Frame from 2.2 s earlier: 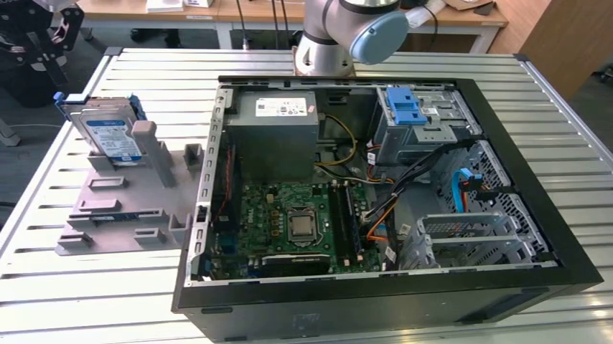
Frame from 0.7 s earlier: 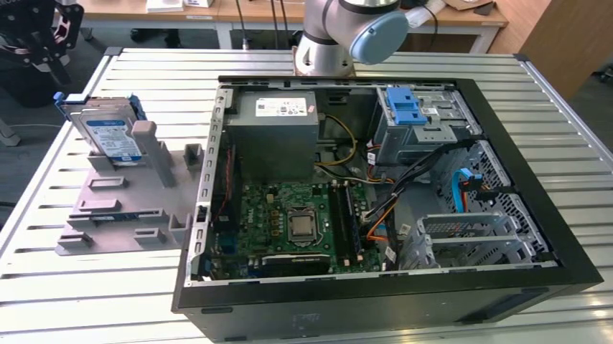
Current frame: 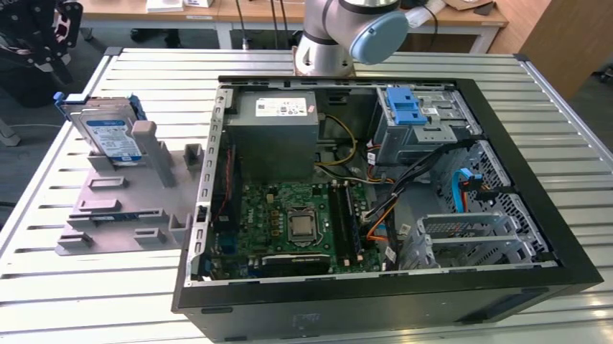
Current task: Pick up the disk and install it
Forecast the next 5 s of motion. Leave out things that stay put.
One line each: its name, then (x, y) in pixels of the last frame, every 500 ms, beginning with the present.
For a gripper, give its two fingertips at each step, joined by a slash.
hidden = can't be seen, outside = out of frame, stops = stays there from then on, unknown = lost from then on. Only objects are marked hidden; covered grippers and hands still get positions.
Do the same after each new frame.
gripper: (67, 81)/(67, 81) (68, 81)/(67, 81) (69, 82)/(68, 82) (69, 82)/(69, 82) (69, 82)/(69, 82) (69, 82)/(68, 83) (73, 78)/(63, 87) (77, 74)/(60, 91) (77, 74)/(59, 95) stops

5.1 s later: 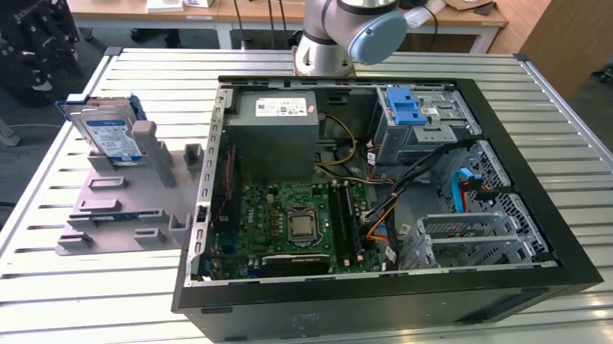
gripper: (77, 78)/(60, 99) (78, 83)/(63, 104) (80, 86)/(65, 107) (82, 89)/(67, 111) (84, 94)/(70, 115) (87, 98)/(73, 119) (89, 101)/(76, 122) (91, 106)/(78, 127) (92, 108)/(79, 129) stops

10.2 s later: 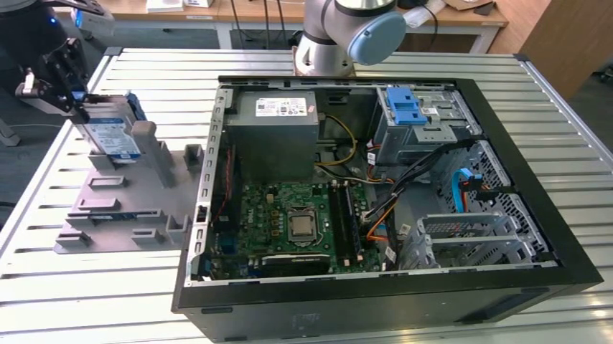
hard disk in blue caddy: (112, 129) (111, 126) (109, 122) (107, 118) (106, 116) (105, 114) (104, 111) (103, 110) stops
gripper: (88, 110)/(81, 122) (85, 107)/(79, 118) (83, 103)/(76, 114) (80, 99)/(74, 110) (78, 94)/(71, 106) (76, 91)/(68, 103) (75, 90)/(68, 102) (75, 90)/(67, 101) stops

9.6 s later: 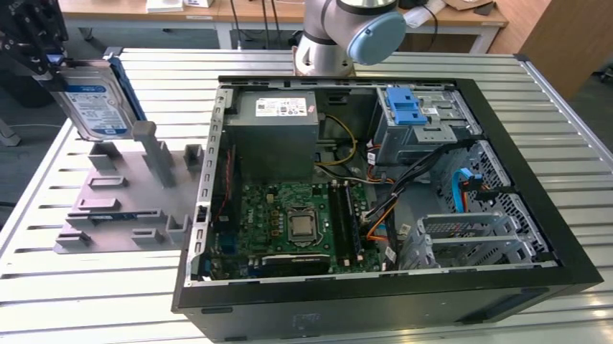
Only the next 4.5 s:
hard disk in blue caddy: (98, 99) (97, 97) (96, 95) (95, 94) (94, 92) (93, 90) (91, 87) (90, 84) (89, 82) (88, 79)
gripper: (68, 78)/(60, 90) (66, 76)/(58, 88) (65, 74)/(57, 86) (64, 72)/(56, 84) (63, 70)/(54, 82) (61, 68)/(53, 79) (59, 65)/(51, 77) (58, 63)/(49, 74) (56, 60)/(47, 71) (54, 57)/(45, 68)

